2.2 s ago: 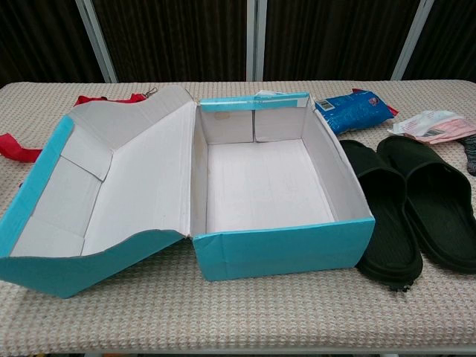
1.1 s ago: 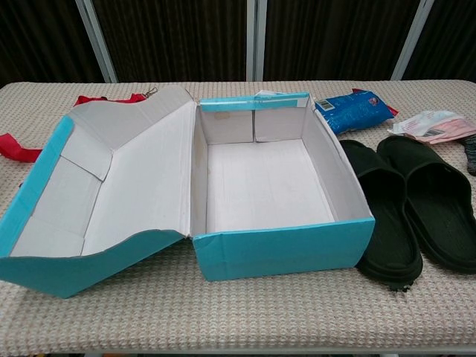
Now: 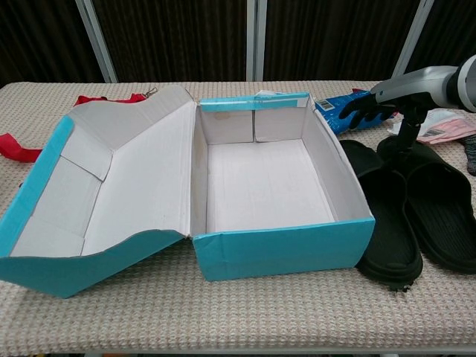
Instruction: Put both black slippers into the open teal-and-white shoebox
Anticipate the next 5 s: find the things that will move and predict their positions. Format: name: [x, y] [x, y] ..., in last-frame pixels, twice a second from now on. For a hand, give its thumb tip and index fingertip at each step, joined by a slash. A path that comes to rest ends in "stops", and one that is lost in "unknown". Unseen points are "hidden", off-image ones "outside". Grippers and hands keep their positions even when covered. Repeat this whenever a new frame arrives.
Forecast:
black slipper: [382, 212] [382, 212] [382, 212] [382, 208] [390, 166] [377, 92] [318, 81] [257, 117] [228, 142] [211, 157] [206, 157]
five-fingered robot hand: [384, 168]/[340, 117] [384, 175]/[335, 134] [378, 177]/[338, 141] [382, 173]/[344, 143] [398, 129]/[363, 92] [397, 46]/[365, 27] [335, 33]/[313, 6] [273, 67]/[255, 39] [245, 94]/[229, 73] [227, 114]/[214, 94] [225, 120]/[210, 101]

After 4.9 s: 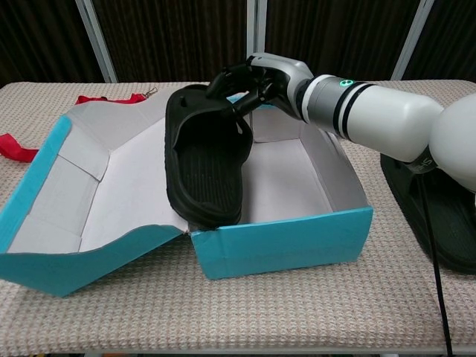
black slipper: [206, 155] [210, 163] [218, 170] [231, 177] stops
five-fingered robot hand: [223, 115]/[208, 97] [232, 134]/[217, 113] [240, 145]/[226, 123] [248, 152]/[231, 123] [243, 151]/[222, 88] [272, 113]/[249, 41] [374, 89]/[347, 16] [468, 137]/[428, 69] [468, 171]/[411, 114] [457, 179]/[407, 126] [450, 181]/[400, 133]

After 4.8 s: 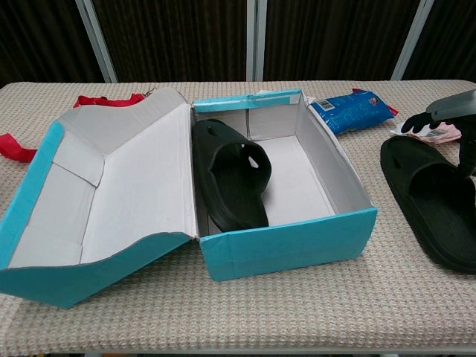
black slipper: [437, 203] [437, 203] [437, 203] [438, 202] [442, 156] [398, 108] [330, 106] [303, 130] [294, 142] [296, 150] [303, 157]
five-fingered robot hand: [451, 181]/[402, 131] [448, 181]/[396, 136] [443, 181]/[394, 141] [439, 170]/[400, 138] [453, 117]/[407, 85] [419, 58]/[378, 28] [350, 57]/[324, 33] [321, 85]/[299, 65] [311, 102]/[291, 81] [313, 118]/[290, 95] [316, 130]/[296, 103]

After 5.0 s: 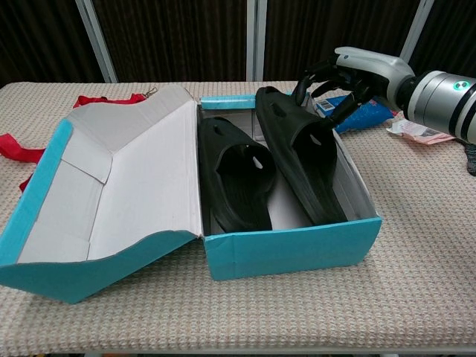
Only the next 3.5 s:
five-fingered robot hand: [316, 130]/[296, 103] [319, 144]/[295, 82] [308, 85]/[283, 4] [289, 103]/[262, 18] [290, 120]/[261, 54] [287, 120]/[258, 48] outside outside

